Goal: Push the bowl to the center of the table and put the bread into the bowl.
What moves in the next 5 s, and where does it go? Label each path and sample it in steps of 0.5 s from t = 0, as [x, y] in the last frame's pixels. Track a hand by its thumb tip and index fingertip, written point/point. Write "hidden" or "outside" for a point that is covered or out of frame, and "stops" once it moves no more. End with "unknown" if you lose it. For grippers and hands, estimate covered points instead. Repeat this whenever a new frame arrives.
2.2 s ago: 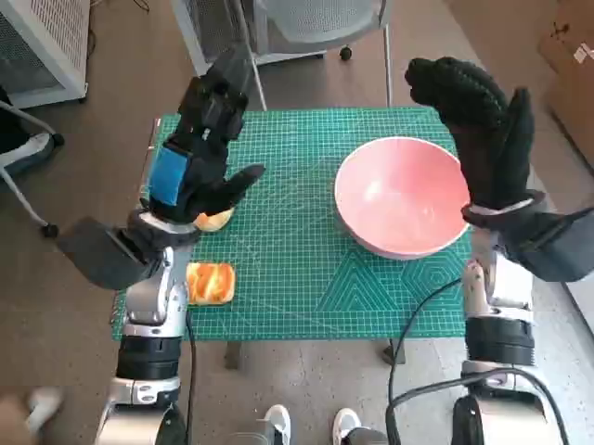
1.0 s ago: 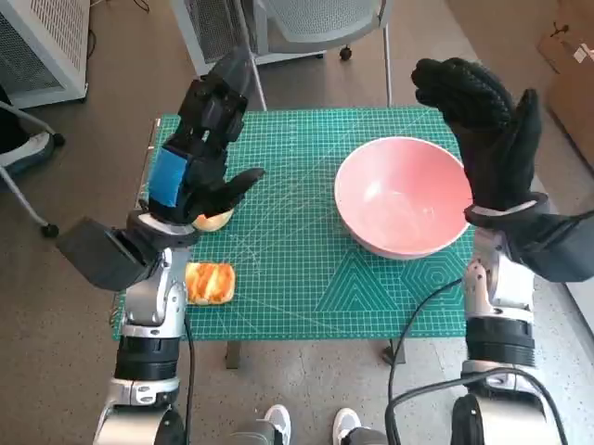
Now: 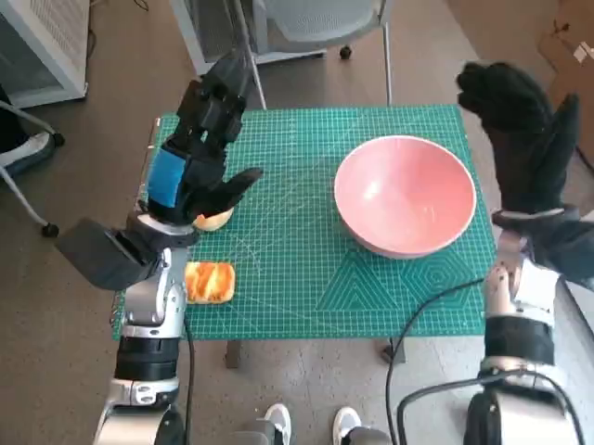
pink bowl: [405, 197] [405, 197] [405, 197] [404, 198] [398, 199] [392, 200] [384, 201] [366, 204] [349, 207] [335, 210] [332, 210]
hand on the left: [261, 171]/[243, 53] [260, 171]/[242, 54] [260, 171]/[240, 55] [259, 170]/[238, 56] [257, 169]/[233, 56] [255, 169]/[229, 56] [253, 168]/[225, 56] [248, 170]/[220, 60] [244, 172]/[215, 64] [240, 173]/[211, 67] [239, 174]/[210, 66]
hand on the right: [573, 95]/[470, 67] [570, 110]/[485, 89] [568, 125]/[501, 112] [562, 139]/[510, 132] [541, 145]/[493, 141] [520, 152]/[477, 151] [500, 156]/[460, 157] [482, 145]/[442, 147] [465, 135]/[424, 138] [449, 125]/[408, 129] [441, 115]/[399, 120]

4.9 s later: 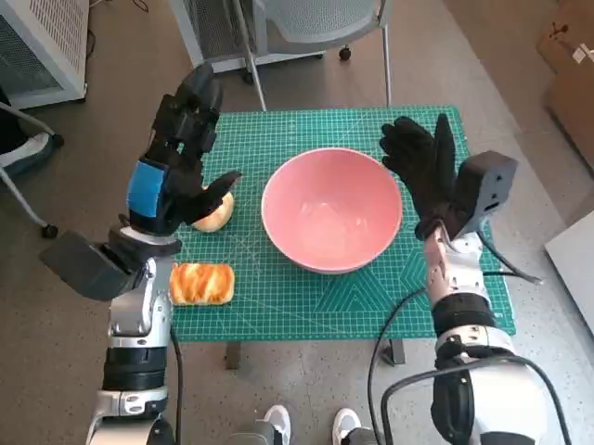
hand on the left: [239, 173]/[210, 66] [239, 176]/[210, 68] [239, 184]/[208, 76] [235, 184]/[203, 77] [237, 184]/[205, 76] [233, 187]/[204, 75] [211, 229]/[199, 112] [189, 266]/[186, 156] [187, 291]/[192, 194] [192, 305]/[204, 220] [198, 311]/[216, 235]
hand on the right: [443, 115]/[401, 120] [432, 116]/[393, 121] [437, 111]/[396, 116] [523, 70]/[438, 54] [575, 79]/[466, 40] [572, 92]/[460, 49] [563, 100]/[452, 57] [551, 103]/[443, 61] [542, 102]/[436, 63] [539, 99]/[433, 61] [535, 97]/[429, 61]

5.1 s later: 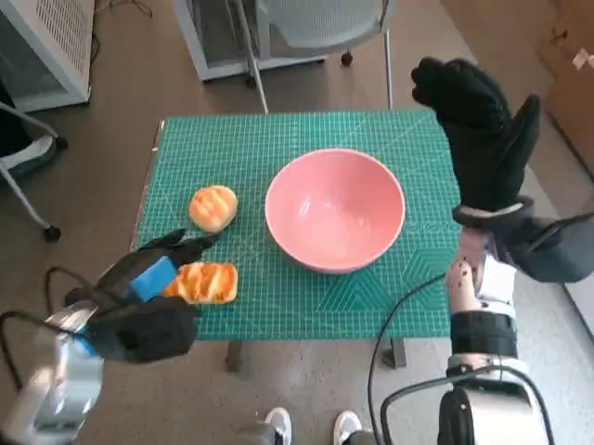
long ridged bread loaf: [199, 282] [197, 285] [195, 289] [194, 271] [216, 225] [283, 196] [340, 198] [346, 200] [340, 208] [332, 227] [327, 230]
hand on the left: [200, 312]/[218, 238] [196, 314]/[220, 254] [193, 316]/[222, 271] [185, 300]/[221, 247] [200, 249]/[248, 199] [261, 217]/[317, 171] [315, 218]/[373, 179] [322, 219]/[375, 183] [316, 219]/[371, 178] [303, 213]/[377, 148] [277, 198]/[347, 121]
hand on the right: [535, 96]/[428, 61] [539, 98]/[431, 61] [543, 99]/[435, 61] [546, 99]/[439, 61] [546, 98]/[438, 61] [544, 103]/[436, 63] [562, 114]/[453, 67] [571, 120]/[462, 70] [573, 124]/[464, 72] [563, 122]/[457, 72] [558, 115]/[451, 68]

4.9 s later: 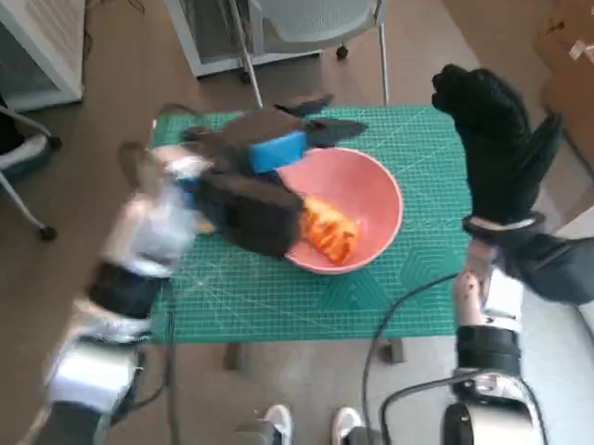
round bread bun: [208, 209] [214, 208] [217, 208] [213, 208] [212, 209] hidden hidden [216, 205] [241, 168] [282, 149] [310, 169]
hand on the left: [291, 199]/[367, 126] [224, 192]/[266, 98] [206, 207]/[247, 118] [200, 215]/[251, 139] [204, 223]/[254, 152] [208, 232]/[244, 169] [212, 241]/[231, 187] [207, 229]/[234, 182] [226, 192]/[262, 146] [260, 172]/[307, 128] [288, 189]/[338, 150]
hand on the right: [557, 116]/[450, 69] [562, 113]/[455, 68] [551, 105]/[443, 63] [548, 99]/[440, 61] [555, 100]/[444, 61] [566, 103]/[452, 61] [578, 107]/[462, 63] [580, 109]/[463, 66] [579, 110]/[462, 68] stops

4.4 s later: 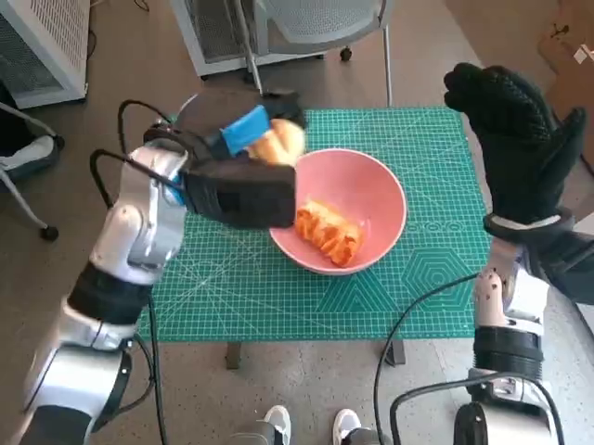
round bread bun: [277, 146] [305, 165] [333, 184] [351, 197] [360, 204] [344, 199] [339, 198] stops
hand on the left: [254, 169]/[301, 123] [283, 186]/[331, 145] [311, 203]/[362, 168] [329, 214]/[381, 186] [323, 218]/[393, 162] [324, 205]/[395, 141] [308, 187]/[348, 102] [288, 168]/[289, 59] [274, 163]/[258, 41] [271, 160]/[251, 42] [270, 159]/[249, 39]
hand on the right: [580, 110]/[463, 67] [580, 114]/[464, 69] [581, 117]/[465, 70] [582, 118]/[466, 71] [581, 116]/[465, 70] [581, 109]/[464, 64] [580, 99]/[460, 55] [578, 88]/[456, 45] [562, 81]/[443, 40] [555, 70]/[435, 31] [556, 69]/[434, 30]

